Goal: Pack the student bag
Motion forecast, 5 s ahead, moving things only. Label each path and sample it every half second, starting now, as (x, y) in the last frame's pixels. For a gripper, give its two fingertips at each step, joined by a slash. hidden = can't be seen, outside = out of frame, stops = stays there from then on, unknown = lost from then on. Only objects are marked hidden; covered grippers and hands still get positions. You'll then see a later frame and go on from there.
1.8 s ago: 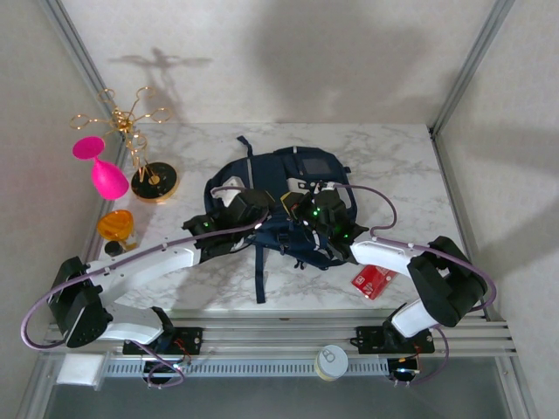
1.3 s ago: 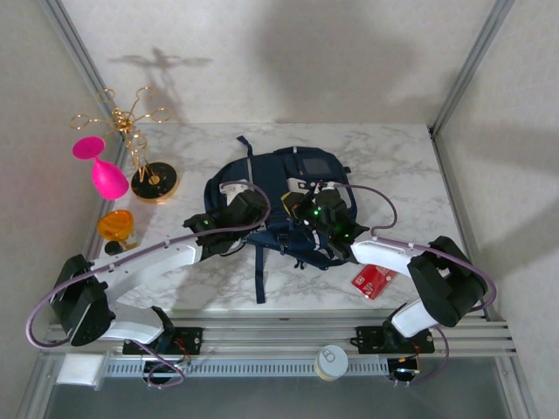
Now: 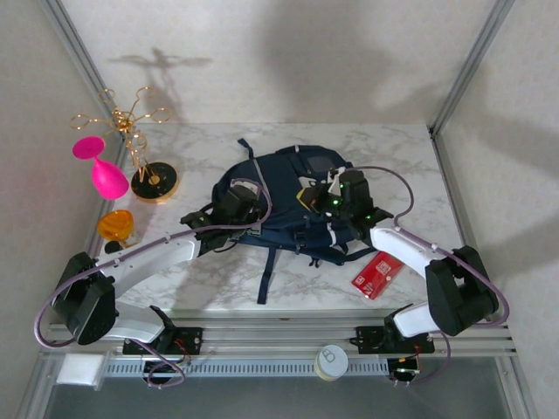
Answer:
navy blue backpack: (286, 202) (269, 196) (259, 196) (256, 199) (263, 199) (272, 200) (274, 199) (280, 198) (282, 194) (283, 188) (283, 187)
robot's left gripper: (257, 214)/(257, 214) (267, 218)/(267, 218) (277, 225)/(277, 225) (278, 226)/(278, 226) (267, 225)/(267, 225) (268, 228)/(268, 228) (270, 226)/(270, 226) (256, 224)/(256, 224) (242, 211)/(242, 211) (245, 203)/(245, 203) (264, 223)/(276, 224)
robot's right gripper: (300, 196)/(300, 196) (294, 180)/(294, 180) (291, 172)/(302, 177) (280, 200)/(285, 204) (307, 192)/(308, 192) (295, 205)/(309, 213) (286, 196)/(296, 202) (306, 192)/(307, 192) (316, 190)/(317, 191) (316, 181)/(317, 181) (342, 192)/(360, 200)

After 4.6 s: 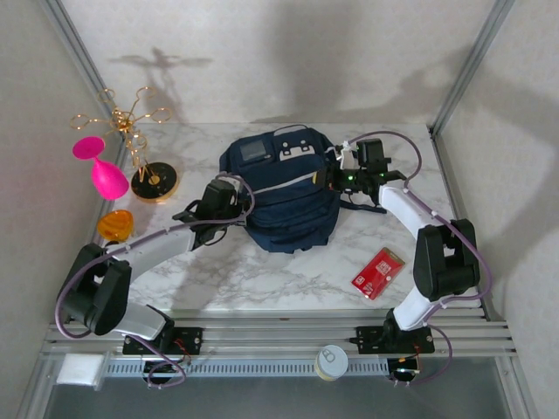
red stationery package: (378, 273) (378, 273) (378, 273) (376, 274) (370, 273) (359, 271) (355, 270) (351, 270) (345, 266) (343, 264) (342, 253)
robot's left gripper: (243, 205)/(246, 206) (278, 232)/(291, 233) (330, 253)/(346, 256) (334, 253)/(349, 254) (326, 250)/(341, 250) (336, 257)/(344, 257) (350, 259)/(350, 259) (346, 257)/(346, 257) (339, 254)/(339, 254) stops
robot's right gripper: (315, 180)/(318, 181) (359, 197)/(379, 210) (381, 235)/(401, 258) (384, 248)/(403, 273) (356, 237)/(377, 259) (364, 237)/(383, 258) (362, 257)/(377, 273) (353, 258)/(367, 273) (348, 258)/(356, 268) (346, 259)/(351, 265) (348, 261)/(350, 262)

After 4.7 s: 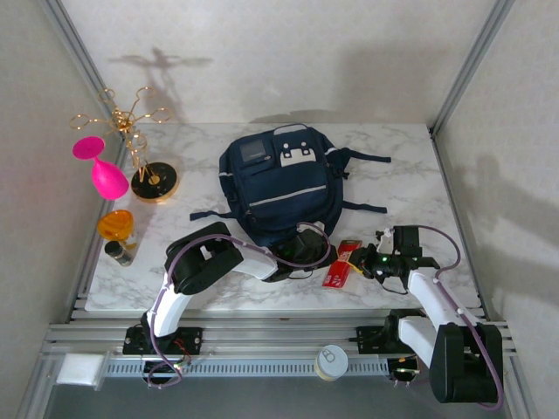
red stationery package: (342, 264) (341, 246) (340, 229) (339, 217) (341, 215) (340, 216) (331, 212) (321, 205) (312, 197) (308, 196) (306, 193)
robot's left gripper: (336, 253)/(336, 253) (334, 251)/(338, 250) (303, 199)/(319, 202) (266, 197)/(287, 212) (279, 196)/(298, 218) (274, 183)/(290, 200) (286, 189)/(286, 189) (308, 190)/(308, 190) (309, 184)/(309, 184) stops
robot's right gripper: (347, 260)/(350, 263) (350, 256)/(351, 257) (357, 225)/(358, 226) (344, 216)/(346, 217) (348, 215)/(350, 216) (347, 216)/(349, 217) (341, 214)/(342, 215) (332, 202)/(333, 205) (313, 187)/(317, 195) (320, 193)/(323, 198) (313, 187)/(314, 188)

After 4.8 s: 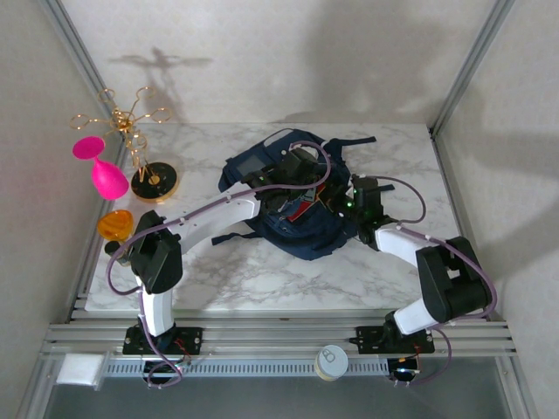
robot's left gripper: (311, 183)/(311, 183) (306, 179)/(306, 179) (304, 177)/(304, 177) (304, 180)/(304, 180) (306, 189)/(312, 190) (250, 178)/(269, 175) (246, 191)/(259, 184) (277, 202)/(287, 197) (282, 201)/(283, 200) stops
robot's right gripper: (319, 194)/(319, 195) (307, 180)/(309, 182) (316, 179)/(323, 187) (313, 182)/(319, 188) (340, 191)/(351, 198) (315, 216)/(331, 220) (308, 220)/(322, 223) (323, 201)/(339, 205) (291, 232)/(303, 235) (294, 231)/(302, 234) (297, 231)/(300, 232)

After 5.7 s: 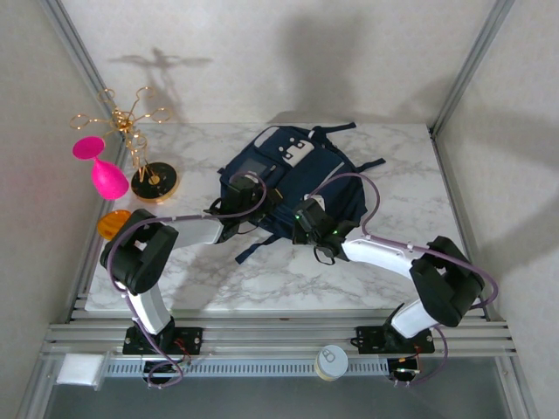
navy blue backpack: (293, 185) (288, 184) (288, 184) (287, 183) (280, 182) (271, 184) (261, 186) (259, 187) (257, 192) (268, 195) (271, 196)
robot's left gripper: (279, 196)/(279, 196) (269, 194)/(269, 193) (287, 214)/(293, 204) (295, 212)/(296, 209) (249, 210)/(249, 210) (249, 209)/(249, 209) (250, 209)/(250, 209) (248, 209)/(248, 209) (229, 210)/(229, 210) (212, 200)/(220, 190) (253, 216)/(258, 206)
robot's right gripper: (301, 228)/(302, 228) (311, 226)/(312, 226) (312, 224)/(313, 224) (312, 224)/(312, 223) (325, 218)/(325, 218) (274, 223)/(283, 220) (261, 224)/(270, 221) (268, 220)/(268, 220) (295, 216)/(296, 215) (276, 228)/(276, 228) (275, 229)/(276, 228)

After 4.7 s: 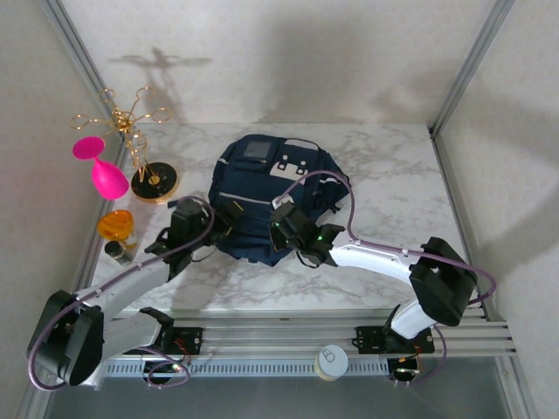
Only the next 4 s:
robot's left gripper: (232, 219)/(239, 208) (257, 217)/(262, 208) (264, 215)/(265, 215) (256, 210)/(256, 210) (255, 213)/(258, 208) (185, 198)/(210, 181) (150, 219)/(181, 209) (155, 203)/(186, 196) (156, 203)/(186, 196)
robot's right gripper: (274, 229)/(276, 228) (278, 228)/(279, 228) (280, 227)/(281, 226) (300, 214)/(301, 214) (302, 210)/(307, 210) (368, 184)/(398, 196) (388, 206)/(416, 216) (375, 202)/(404, 205) (375, 201)/(404, 205)

